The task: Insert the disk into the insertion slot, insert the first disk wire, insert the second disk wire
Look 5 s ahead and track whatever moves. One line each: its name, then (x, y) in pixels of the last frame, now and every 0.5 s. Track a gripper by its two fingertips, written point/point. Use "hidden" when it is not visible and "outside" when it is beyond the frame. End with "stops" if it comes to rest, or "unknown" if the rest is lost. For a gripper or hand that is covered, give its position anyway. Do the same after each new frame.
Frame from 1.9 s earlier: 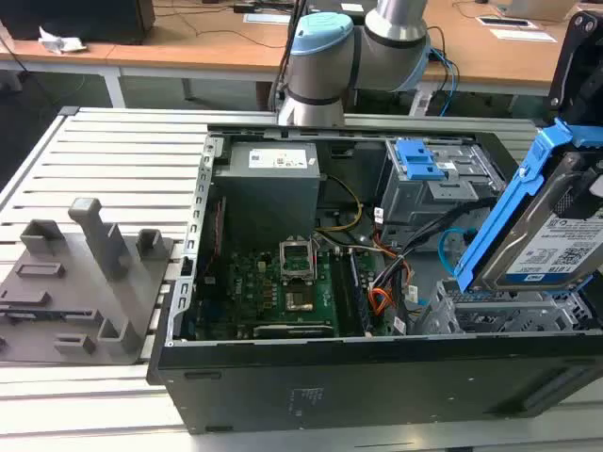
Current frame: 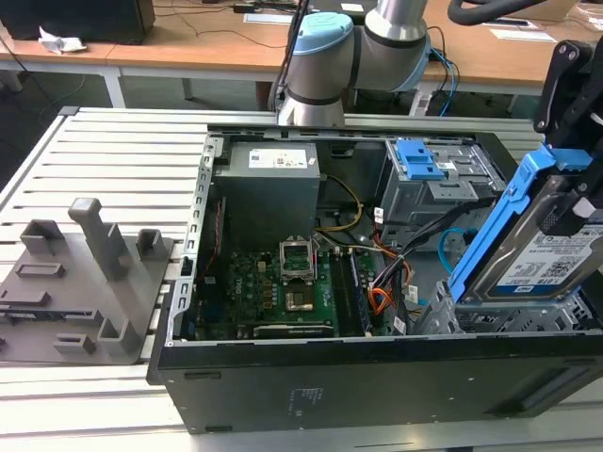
hard disk in blue caddy: (545, 231) (542, 236) (540, 242) (539, 242) (543, 228) (541, 230) (538, 234) (534, 239) (529, 245) (526, 251) (522, 257)
gripper: (535, 198)/(553, 225) (530, 206)/(547, 232) (525, 213)/(542, 239) (528, 211)/(544, 236) (529, 198)/(545, 222) (528, 199)/(543, 221) (525, 203)/(540, 226) (522, 207)/(536, 230) (519, 212)/(533, 234) (513, 220)/(527, 243) (510, 225)/(523, 248)

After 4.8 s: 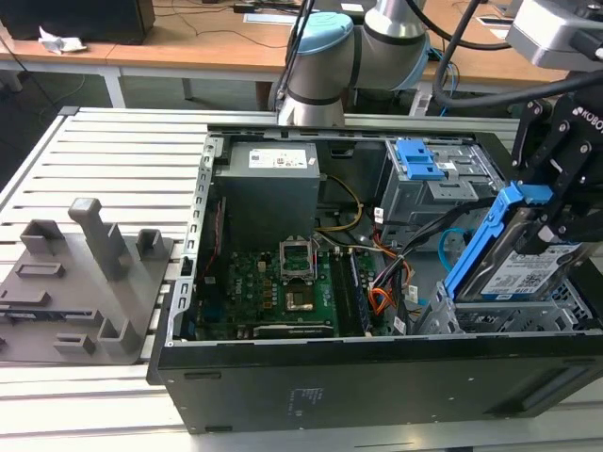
hard disk in blue caddy: (524, 254) (519, 260) (512, 269) (505, 281) (497, 293) (489, 305) (486, 310) stops
gripper: (511, 223)/(524, 246) (507, 229)/(520, 252) (502, 236)/(514, 259) (500, 239)/(513, 261) (500, 238)/(513, 262) (499, 235)/(515, 264) (503, 245)/(509, 256) (506, 250)/(506, 250) (512, 250)/(513, 251) (507, 260)/(507, 261) (501, 268)/(501, 269)

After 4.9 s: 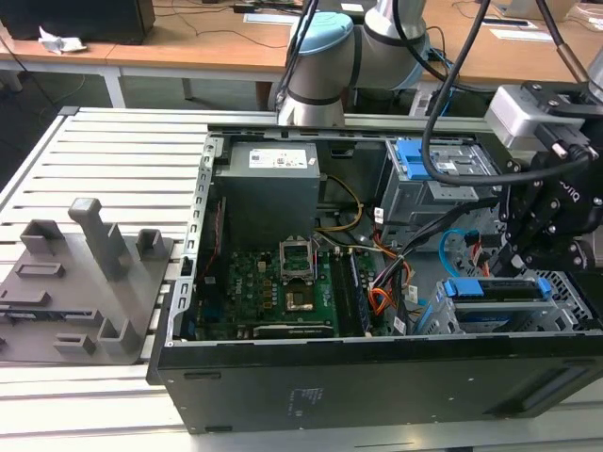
gripper: (501, 268)/(502, 268) (500, 269)/(501, 270) (500, 269)/(501, 270) (499, 266)/(502, 273) (502, 258)/(514, 280) (514, 251)/(526, 272) (509, 232)/(520, 252) (502, 222)/(513, 241) (493, 222)/(503, 241) (487, 229)/(497, 247) (486, 231)/(496, 250)

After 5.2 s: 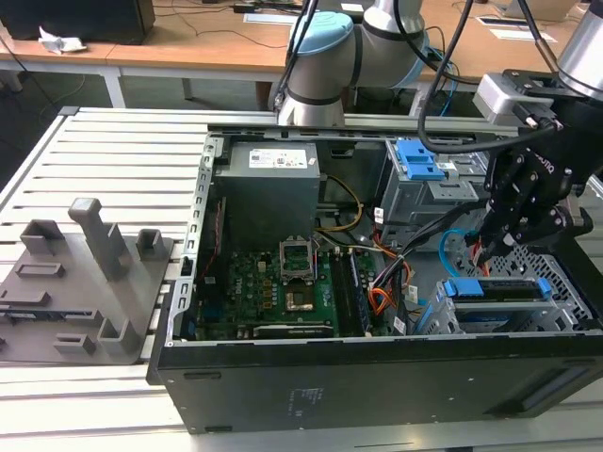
red and orange power cable: (481, 255) (483, 258) (485, 260) (487, 262) (490, 265) (494, 270) stops
gripper: (486, 231)/(495, 249) (488, 237)/(493, 245) (489, 238)/(492, 243) (494, 247)/(497, 252) (502, 263)/(506, 269) (507, 271)/(510, 277) stops

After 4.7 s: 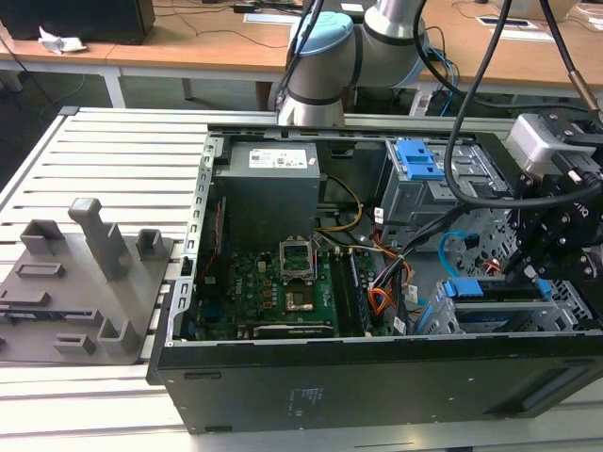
gripper: (511, 271)/(514, 277) (511, 272)/(514, 278) (510, 274)/(513, 280) (509, 275)/(512, 281) (507, 272)/(513, 284) (514, 263)/(521, 275) (528, 246)/(535, 258) (533, 249)/(534, 249) (533, 248)/(534, 249) (525, 253)/(525, 253) (513, 255)/(513, 256)

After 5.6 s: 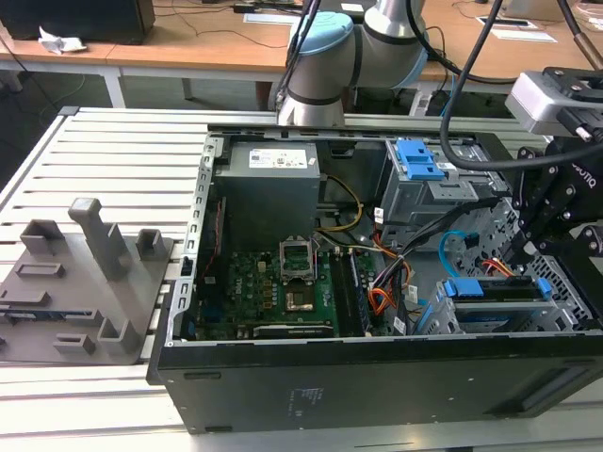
blue SATA data cable: (451, 247) (451, 247) (451, 247) (451, 247) (451, 247) (452, 247) (452, 248) (453, 248) (455, 251) (459, 255) (466, 260)
gripper: (512, 255)/(513, 256) (512, 255)/(512, 256) (509, 250)/(515, 262) (502, 239)/(511, 254) (487, 226)/(494, 241) (466, 228)/(473, 243) (463, 232)/(471, 247) (466, 237)/(468, 242) (468, 243)/(471, 248) (475, 258)/(478, 263) (488, 266)/(491, 271)

